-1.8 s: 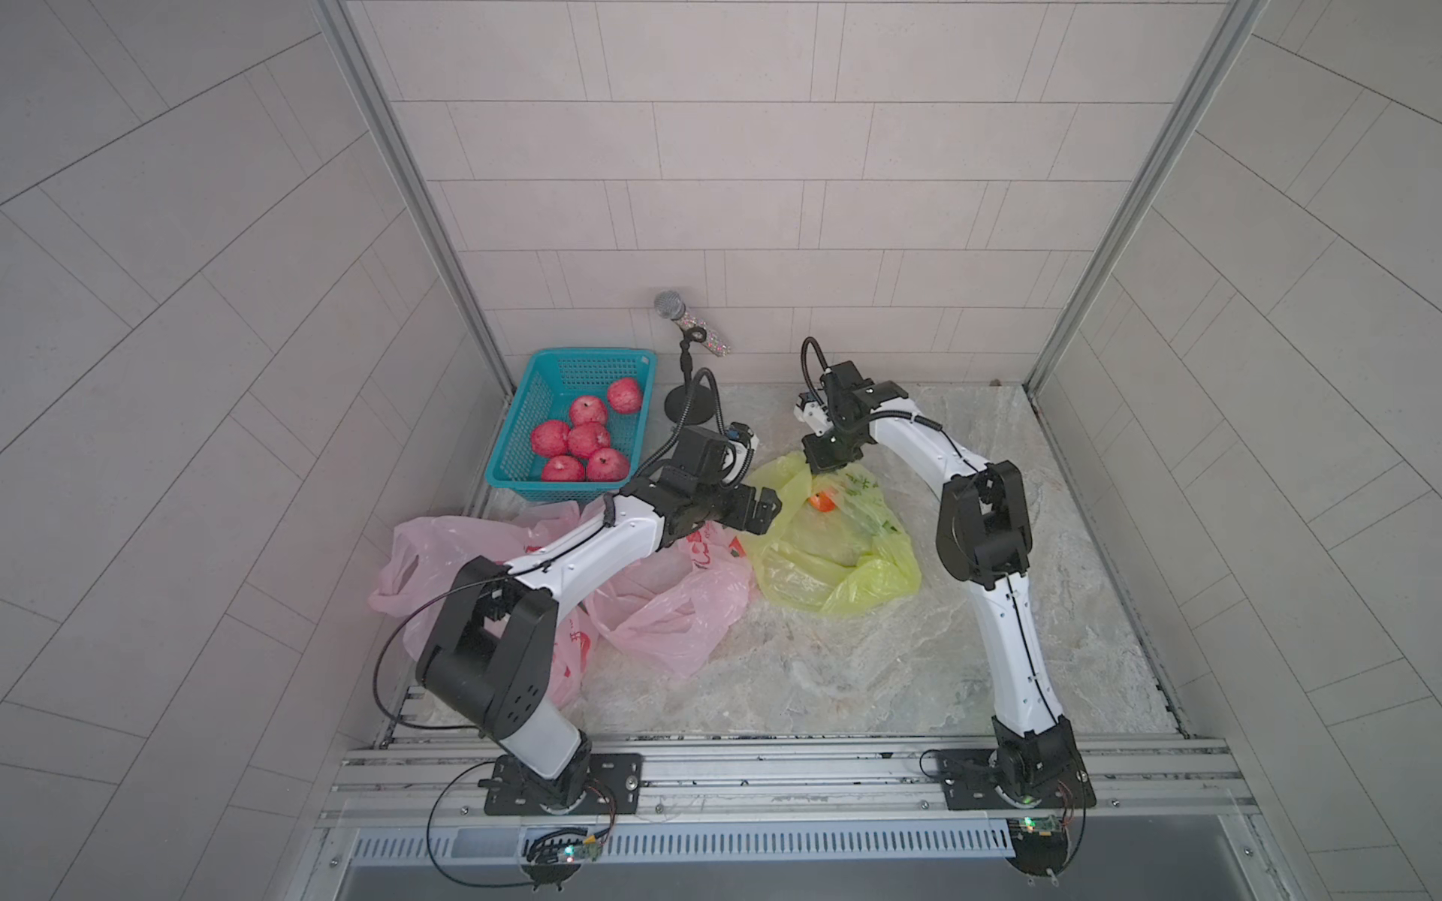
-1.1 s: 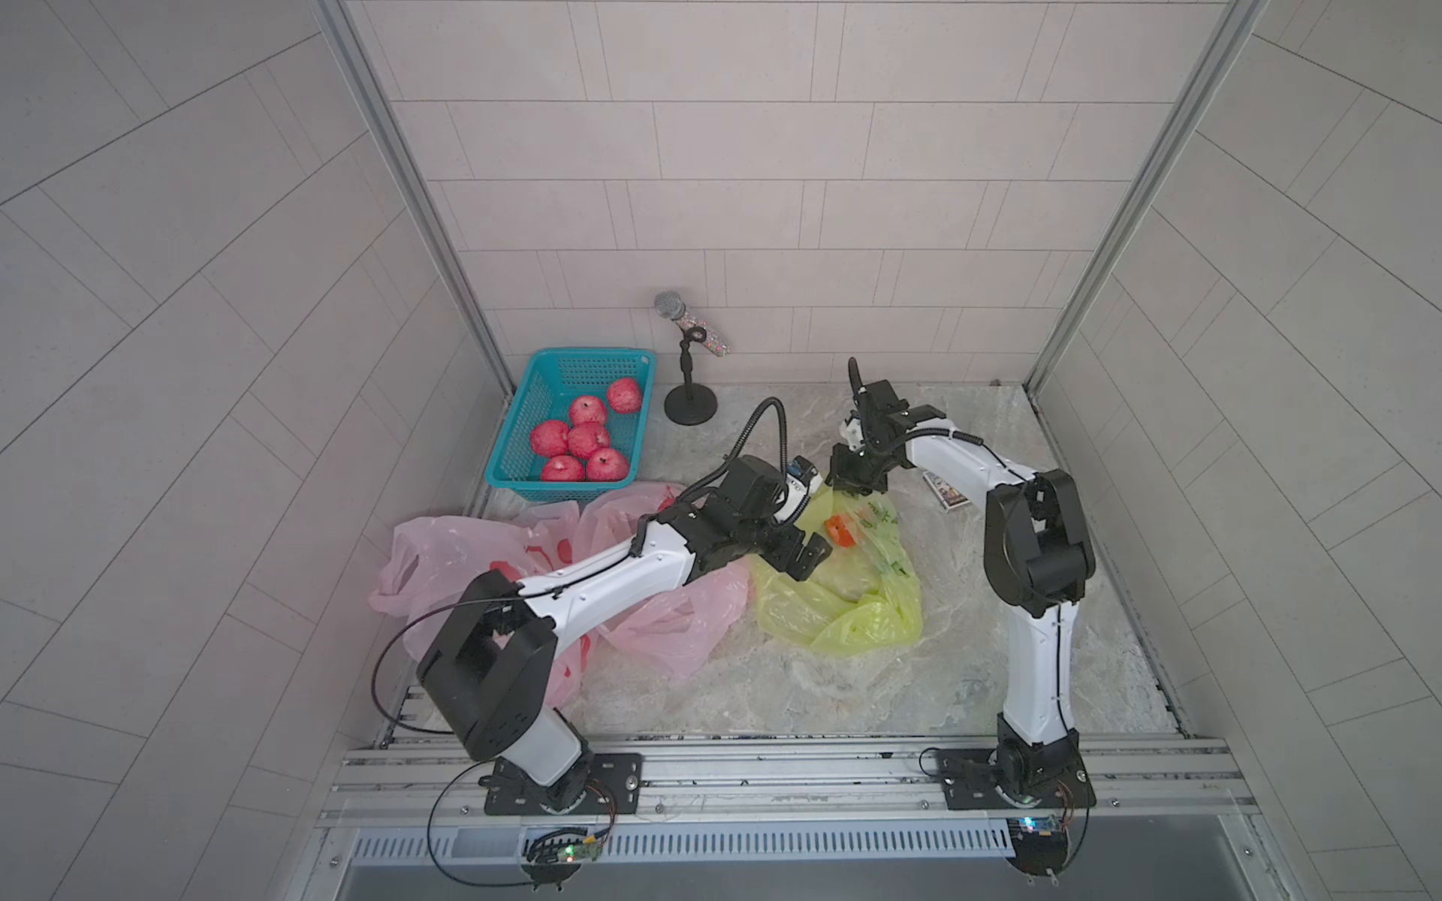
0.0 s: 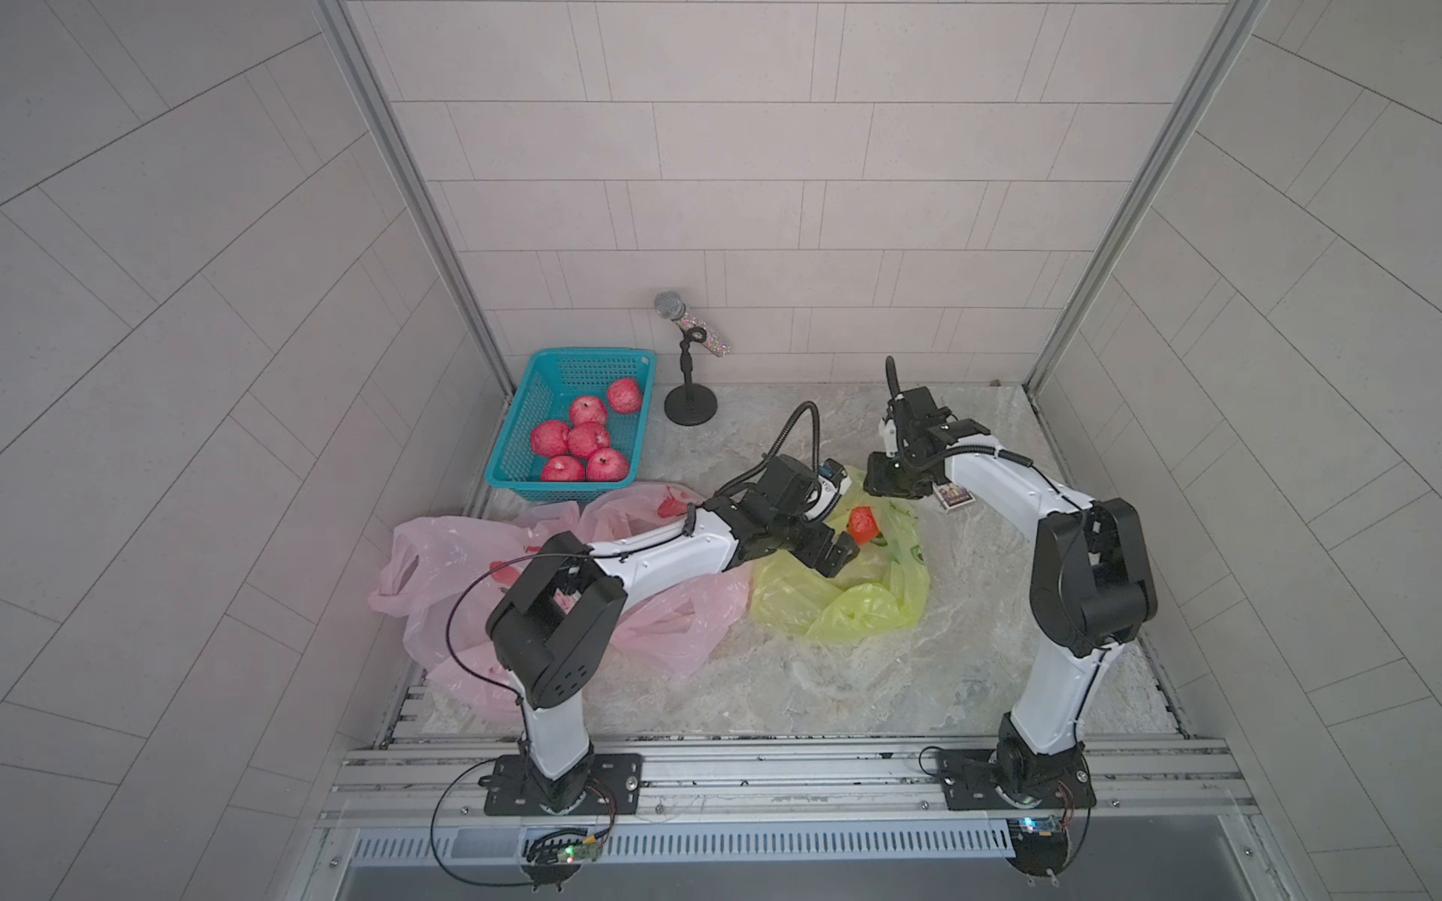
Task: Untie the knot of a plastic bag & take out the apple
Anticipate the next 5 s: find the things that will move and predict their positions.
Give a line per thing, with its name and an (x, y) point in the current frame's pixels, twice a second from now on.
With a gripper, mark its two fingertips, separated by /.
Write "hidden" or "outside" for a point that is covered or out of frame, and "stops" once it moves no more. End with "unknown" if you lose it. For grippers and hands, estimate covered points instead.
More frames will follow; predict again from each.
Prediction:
red apple: (861, 525) (861, 525) (845, 554) stops
left gripper: (847, 559)/(856, 545) (854, 554)/(863, 541) (838, 543)/(847, 532) (822, 530)/(830, 517) (806, 517)/(813, 503) (797, 515)/(805, 498) (818, 554)/(831, 534) (838, 592)/(856, 570) (838, 583)/(858, 558) stops
right gripper: (872, 489)/(872, 482) (868, 496)/(868, 489) (870, 527)/(870, 520) (870, 530)/(870, 524) stops

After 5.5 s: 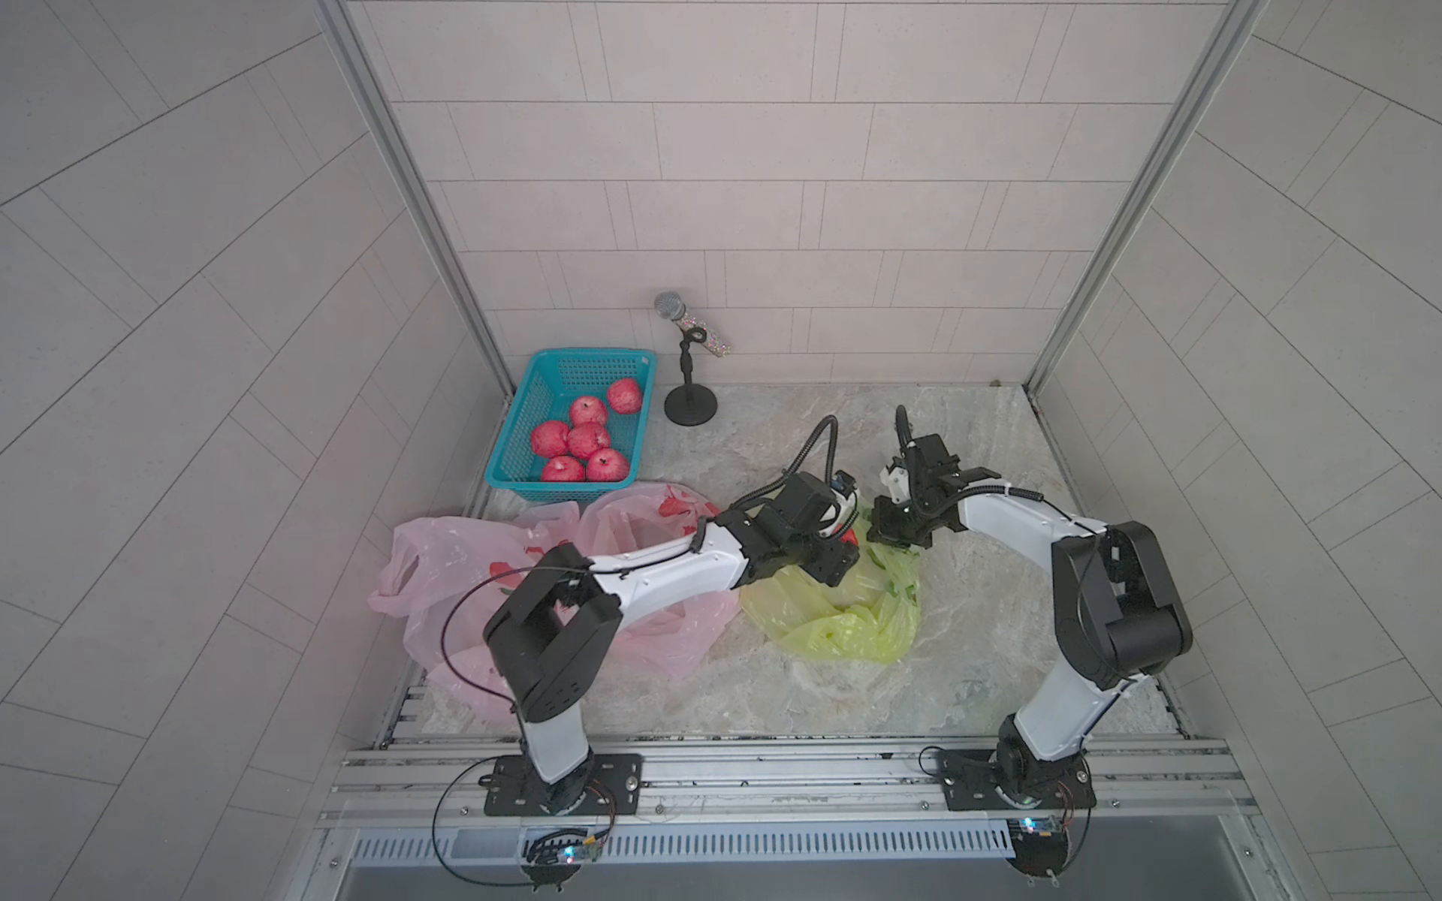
red apple: (840, 536) (753, 466) hidden (624, 403) (622, 419) stops
left gripper: (834, 561)/(856, 536) (750, 489)/(768, 466) (669, 426)/(676, 405) (624, 418)/(634, 395) (622, 432)/(636, 408) (625, 432)/(639, 405) (629, 427)/(642, 396) (629, 432)/(645, 407) (629, 460)/(651, 445) (629, 488)/(657, 483) (624, 499)/(652, 498)
right gripper: (874, 538)/(874, 532) (847, 520)/(858, 496) (854, 502)/(865, 478) (855, 489)/(867, 464) (851, 479)/(862, 455) (849, 478)/(861, 453) (850, 478)/(861, 453) (865, 484)/(874, 459) (899, 502)/(908, 476) (933, 519)/(942, 492) (945, 527)/(955, 500)

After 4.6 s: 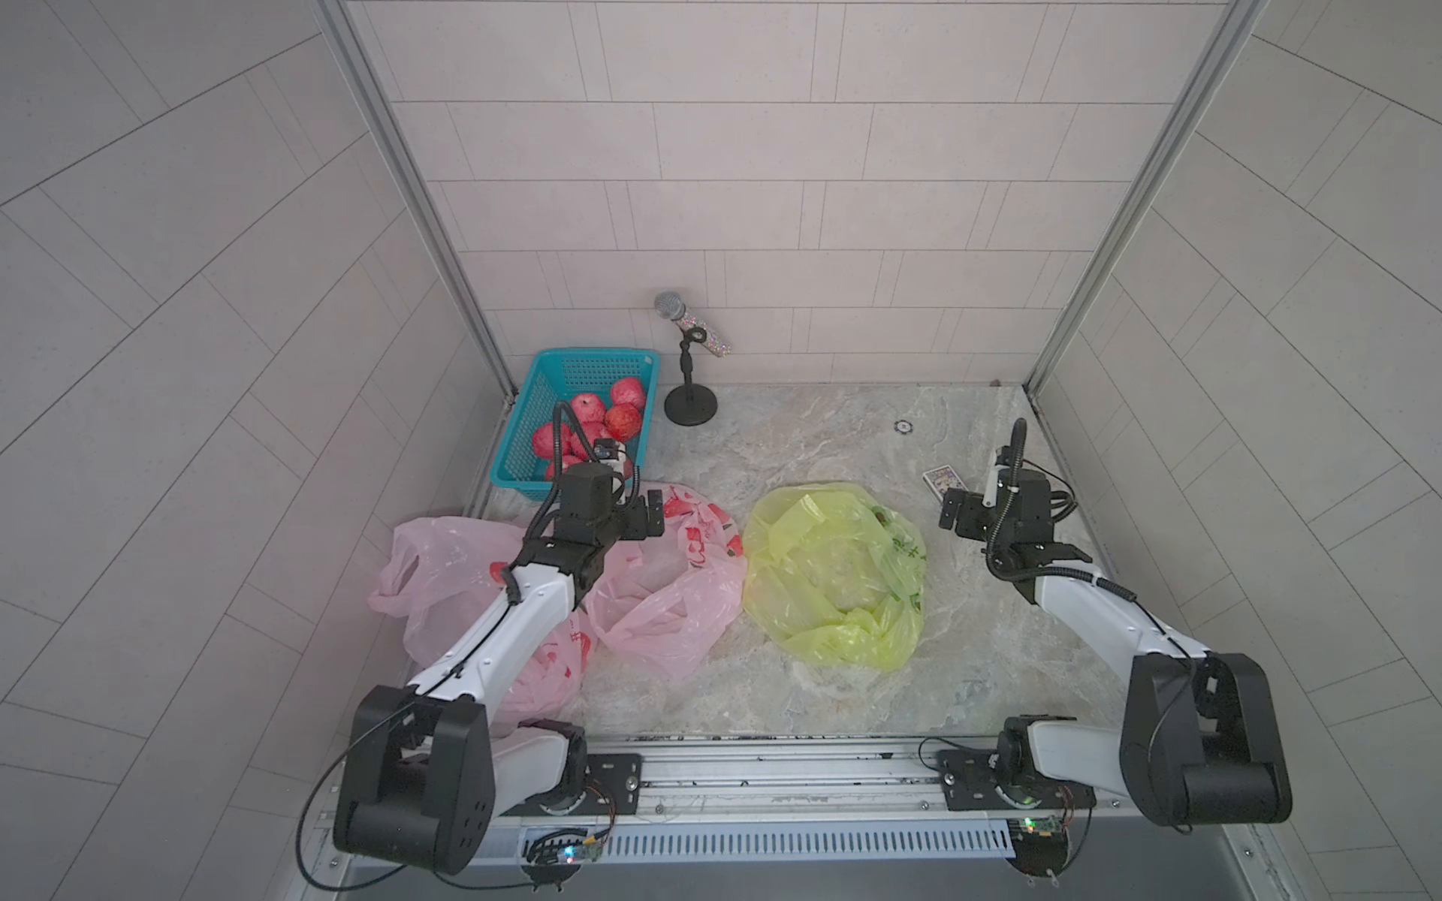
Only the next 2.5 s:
left gripper: (629, 493)/(658, 491) (622, 501)/(650, 500) (614, 510)/(641, 509) (598, 524)/(623, 522) (597, 517)/(623, 515) (599, 505)/(626, 502)

